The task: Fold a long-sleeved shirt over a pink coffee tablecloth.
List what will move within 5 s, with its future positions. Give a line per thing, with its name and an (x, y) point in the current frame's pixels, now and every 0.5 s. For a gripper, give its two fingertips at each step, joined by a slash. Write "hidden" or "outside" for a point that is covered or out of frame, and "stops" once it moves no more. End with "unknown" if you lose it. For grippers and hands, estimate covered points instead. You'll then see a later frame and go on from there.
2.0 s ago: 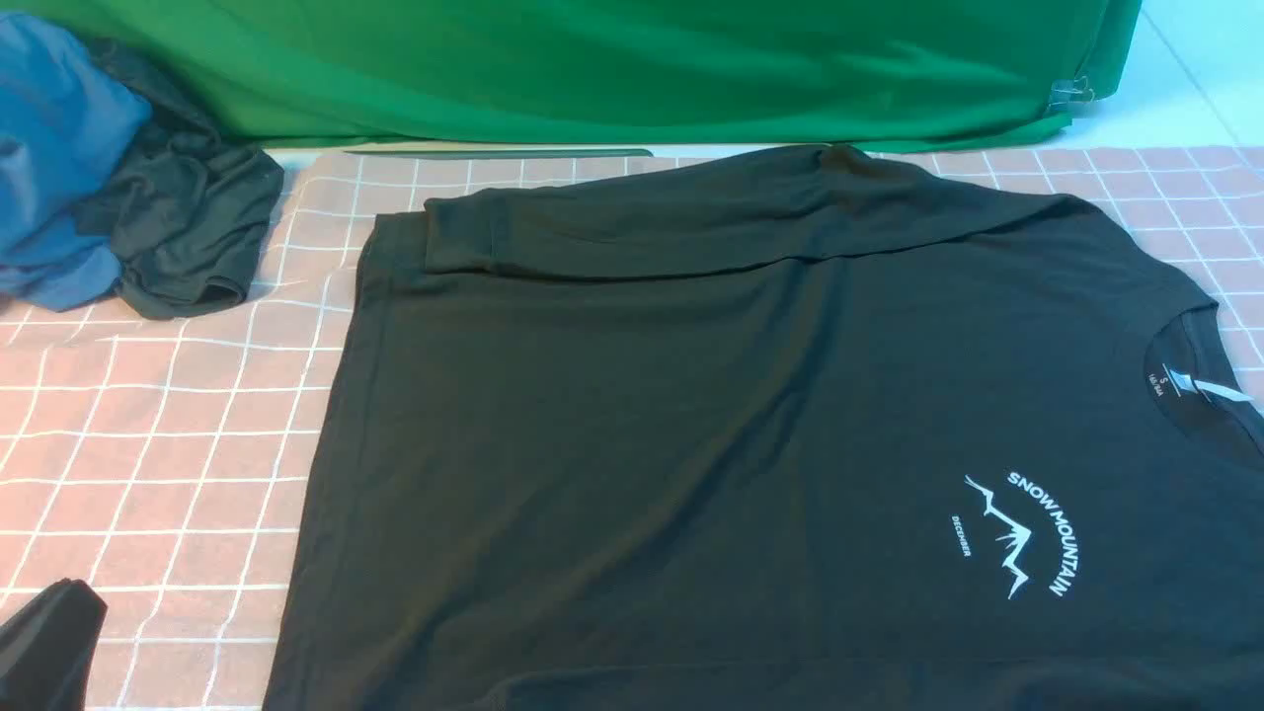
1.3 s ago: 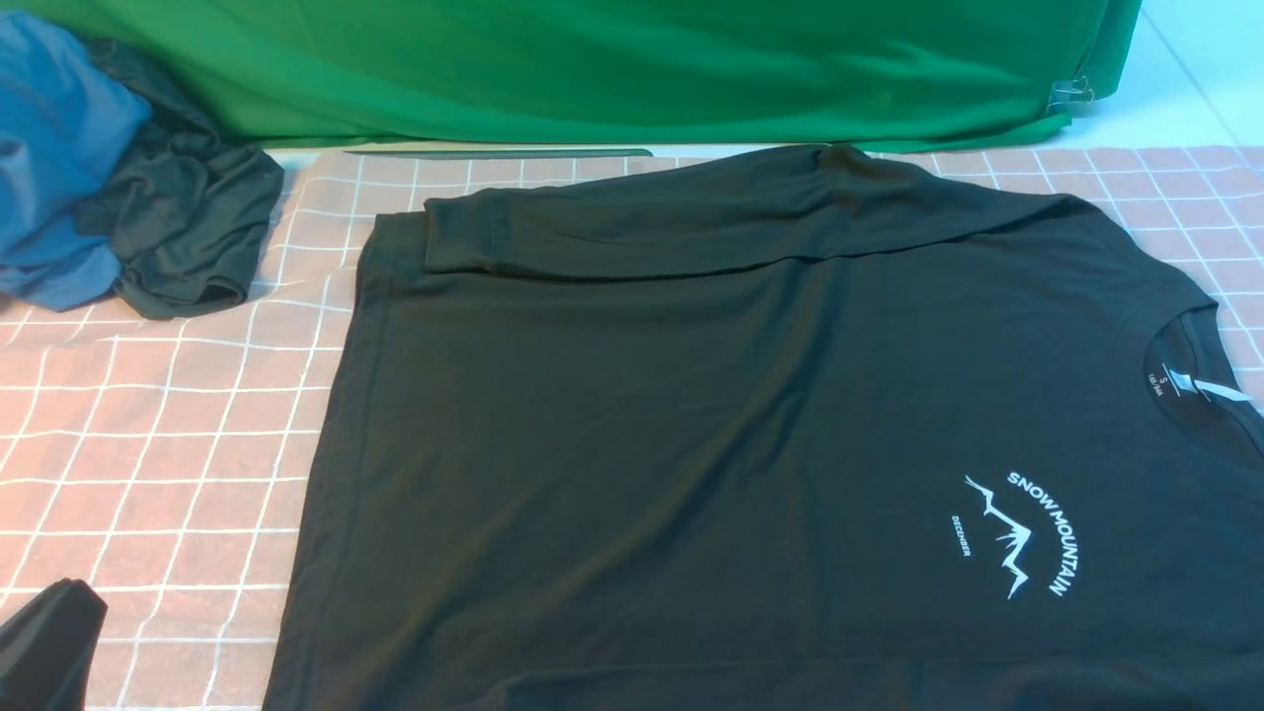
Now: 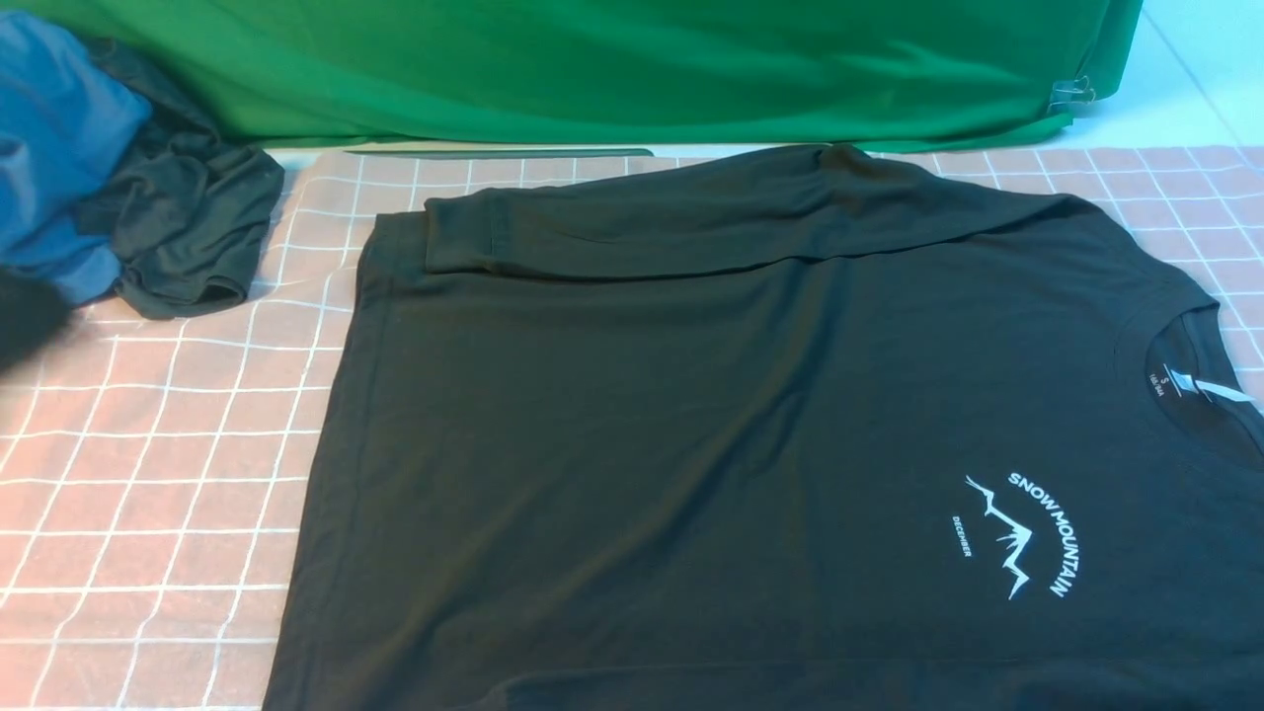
dark long-sleeved shirt: (766, 458) (766, 458) (766, 458) (766, 458) (765, 460) (764, 461) (764, 459) (757, 450) (747, 436) stops
robot's left gripper: (42, 315)/(47, 311) (394, 653)/(396, 653) (398, 707)/outside outside outside (416, 665)/(424, 667) (416, 394)/(425, 395) (396, 298)/(404, 297) (410, 264)/(417, 264) (402, 226)/(414, 225) (395, 289)/(442, 276)

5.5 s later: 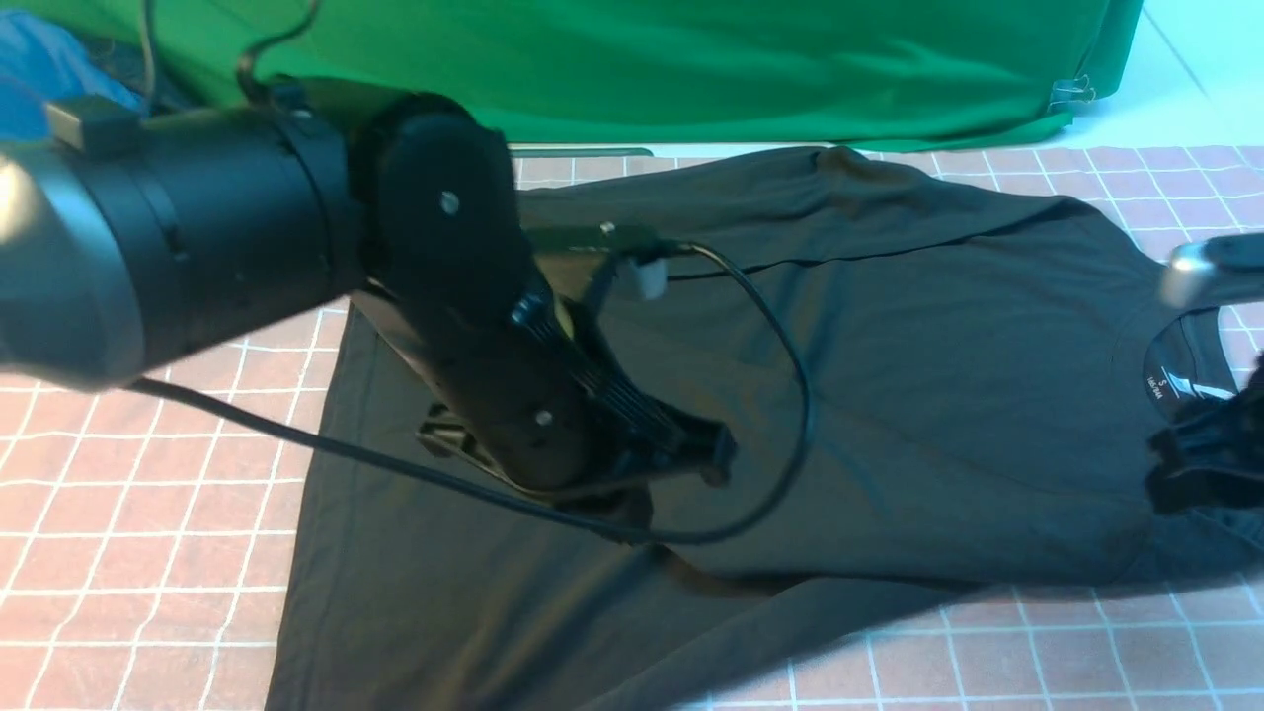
dark long-sleeved shirt: (743, 429) (743, 429) (743, 429) (750, 434) (758, 438) (758, 438) (758, 438) (758, 438) (760, 440) (770, 452) (770, 452)
robot's left gripper: (634, 524)/(636, 525) (629, 541)/(631, 542) (625, 538)/(627, 538) (623, 538)/(625, 539) (620, 532)/(623, 533) (622, 525)/(625, 526) (621, 523)/(623, 524) (620, 521)/(623, 522) (619, 521)/(622, 521) (609, 525)/(612, 526) (512, 522)/(514, 522)
robot's right gripper: (1158, 494)/(1230, 484) (1111, 525)/(1189, 511) (1205, 537)/(1213, 535) outside outside (979, 613)/(1039, 590) (891, 592)/(947, 571) (903, 591)/(949, 573) (958, 598)/(966, 596) (1041, 709)/(1053, 707) (1203, 592)/(1256, 568)

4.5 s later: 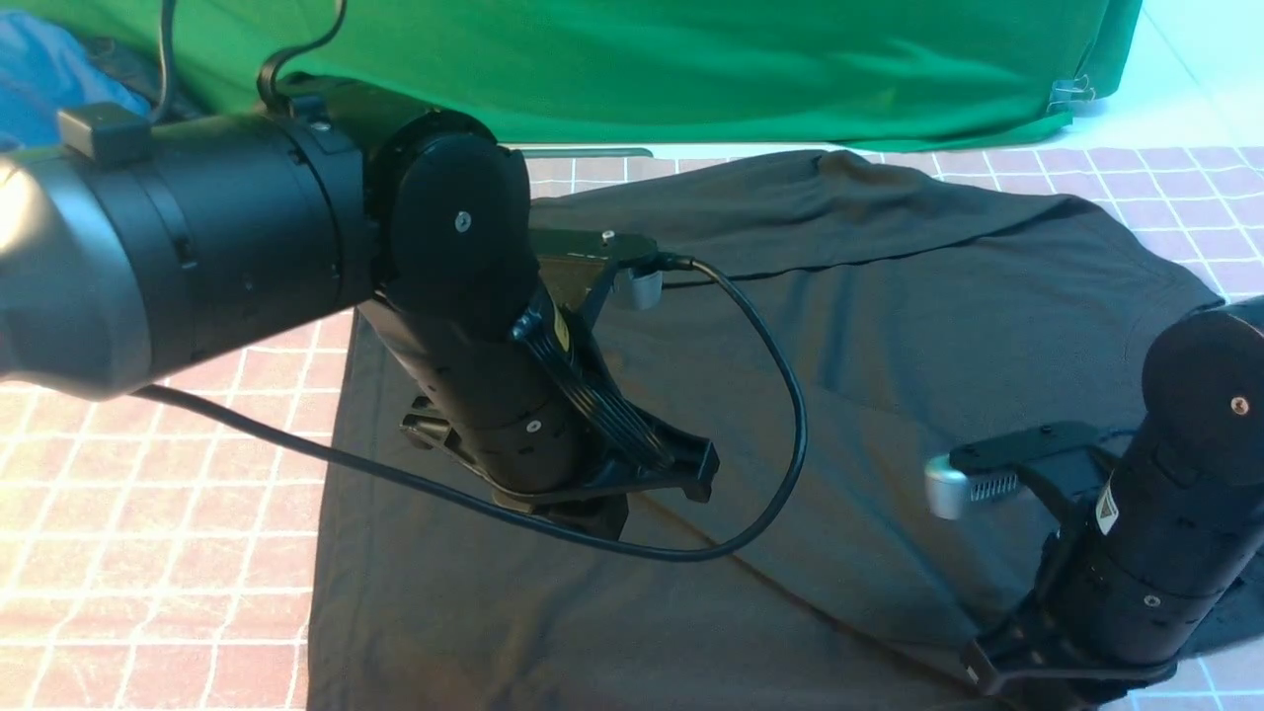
dark long-sleeved shirt: (770, 452) (770, 452) (770, 452) (782, 460) (795, 467) stops
robot's left gripper: (609, 525)/(612, 526) (512, 522)/(514, 522) (518, 507)/(521, 508) (502, 504)/(505, 505) (503, 487)/(505, 488) (440, 306)/(442, 306) (426, 234)/(453, 225) (439, 266)/(497, 252) (477, 272)/(496, 267) (459, 208)/(463, 207) (462, 172)/(467, 170)
robot's right gripper: (1041, 709)/(1053, 707) (1203, 592)/(1256, 568) outside outside outside outside (1233, 480)/(1245, 478) (1228, 483)/(1241, 480) (1226, 483)/(1243, 479) (1222, 479)/(1242, 474) (1203, 446)/(1227, 440)

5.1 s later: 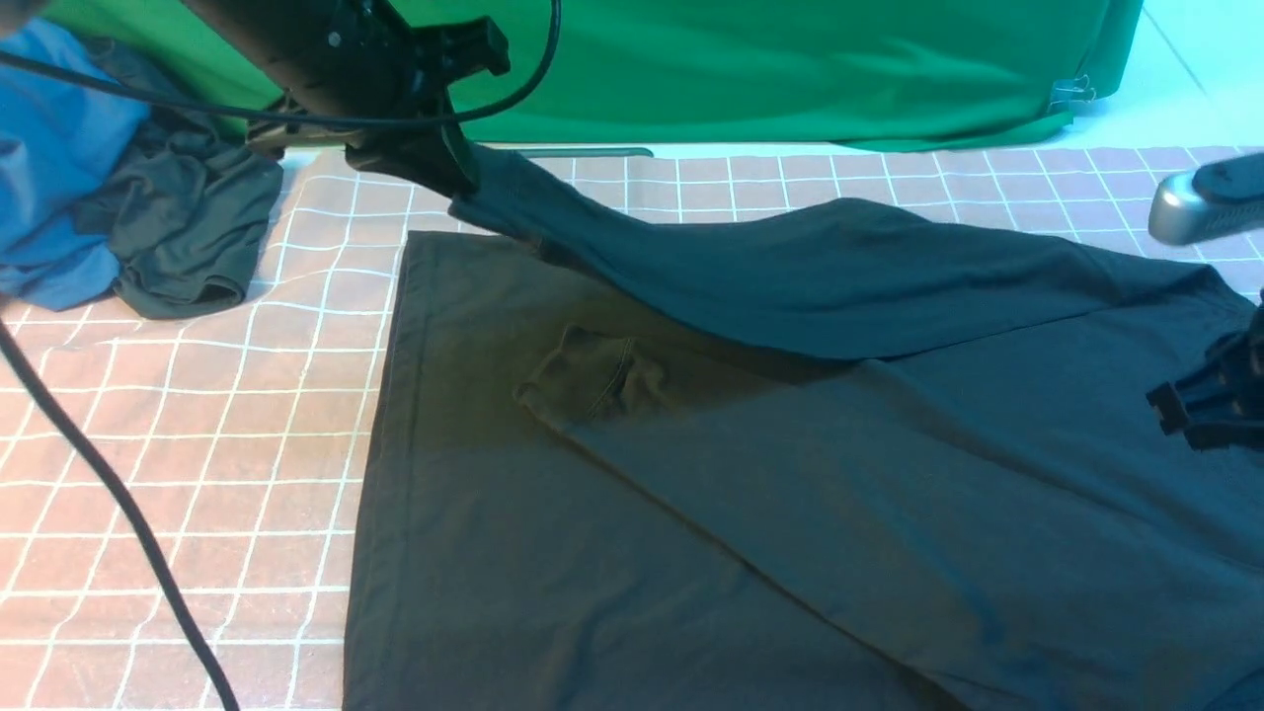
robot's left gripper: (462, 176)/(467, 174) (479, 287)/(485, 287) (458, 293)/(463, 291) (449, 433)/(457, 432) (384, 420)/(464, 411) (397, 418)/(465, 410) (407, 406)/(470, 397) (411, 404)/(473, 395) (414, 404)/(476, 395) (409, 505)/(436, 502) outside
robot's right gripper: (1194, 428)/(1219, 422) (1179, 394)/(1206, 387) (1178, 396)/(1208, 388) (1177, 384)/(1213, 375) outside (1136, 318)/(1214, 332) (1107, 289)/(1156, 299) (1154, 227)/(1162, 229) (1157, 180)/(1198, 190) (1256, 117)/outside outside

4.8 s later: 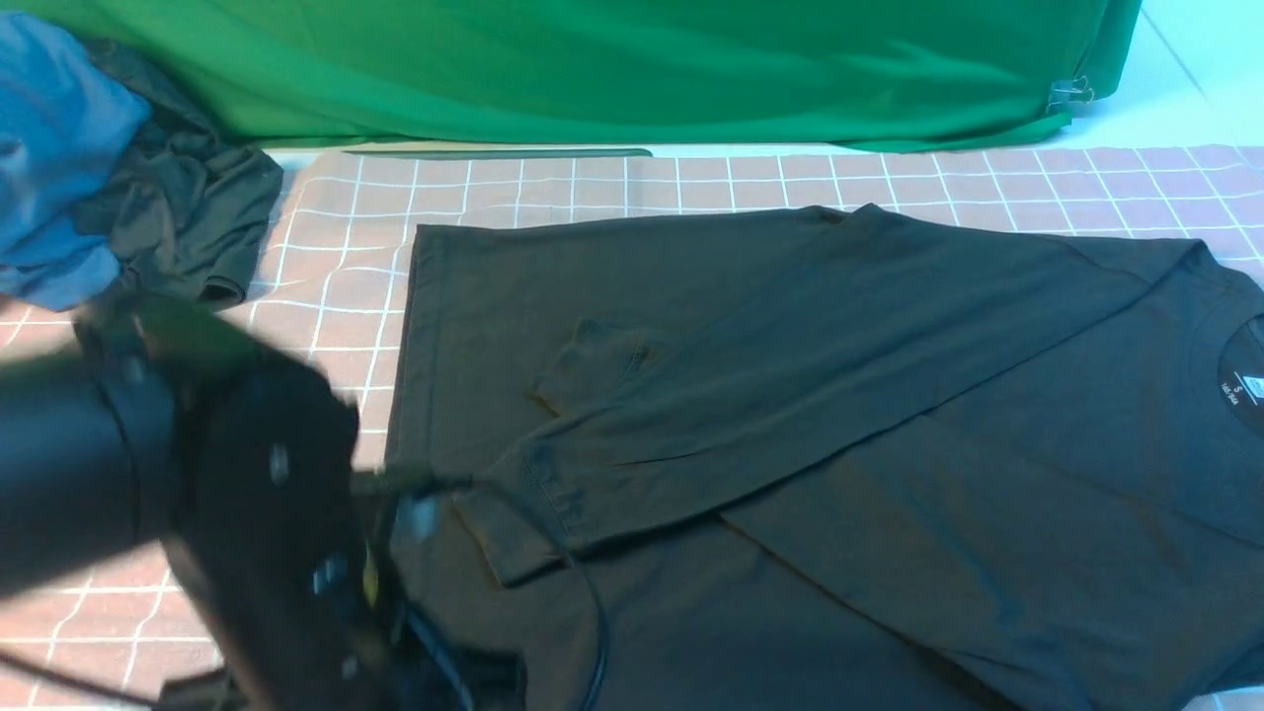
dark long-sleeved shirt: (820, 472) (820, 472) (820, 472) (809, 477) (798, 481) (796, 482) (796, 481) (796, 480) (798, 478) (805, 468) (810, 428)
robot's left gripper: outside outside outside outside outside outside outside (294, 617)/(304, 616) (294, 613)/(304, 612) (303, 596)/(313, 595) (299, 441)/(308, 438)
robot's right gripper: outside outside outside outside (1228, 673)/outside (1259, 706)/outside outside outside outside outside outside

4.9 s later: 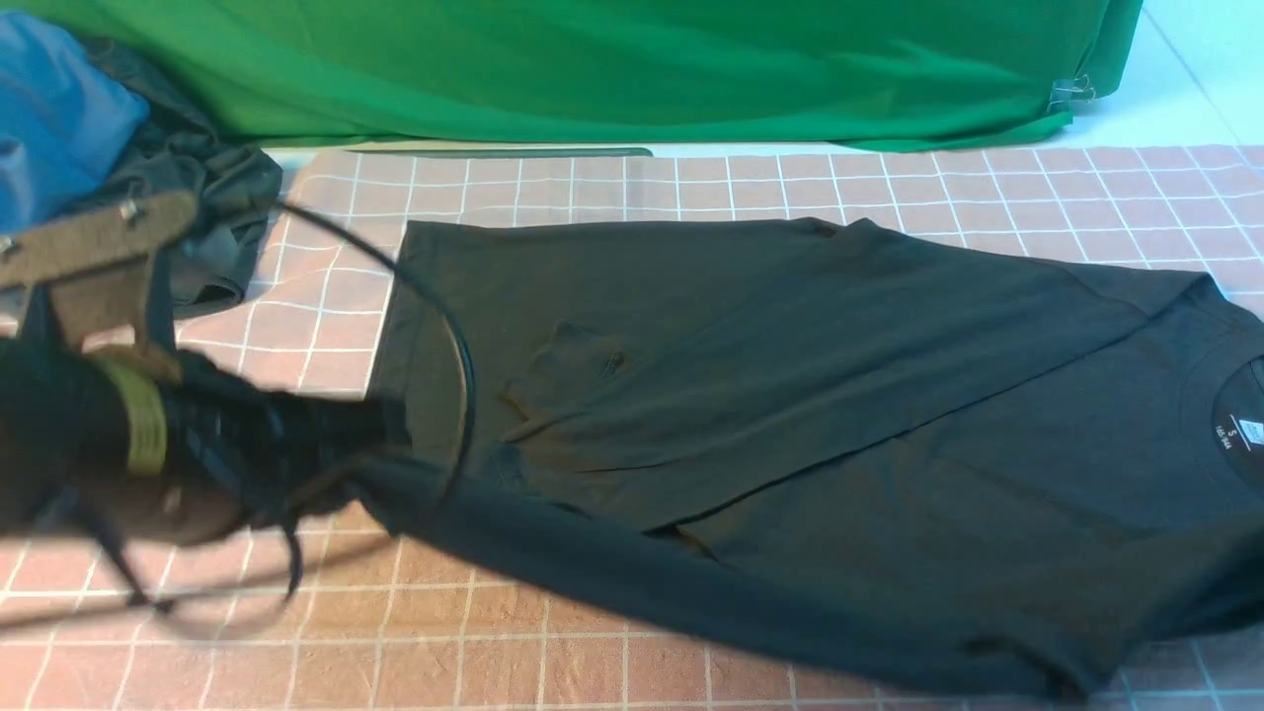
dark long-sleeved shirt: (816, 440) (786, 379) (782, 369) (782, 369) (782, 369) (782, 369) (782, 350) (782, 336) stops
robot's left gripper: (302, 479)/(312, 477) (317, 279)/(324, 276) (393, 265)/(399, 262) (401, 261)/(407, 258) (401, 265)/(407, 262) (405, 264)/(411, 260) (397, 186)/(403, 182) (403, 186)/(409, 183) (406, 201)/(411, 197) (358, 181)/(406, 153) (503, 216)/(504, 215)
robot's right gripper: outside outside (1216, 299)/(1232, 298) (1007, 283)/(1077, 289) (899, 364)/(970, 348) (914, 369)/(923, 367) (927, 255)/(934, 253) (902, 225)/(909, 223) (876, 211)/(884, 209) (857, 196)/(910, 178) (874, 190)/(878, 189)

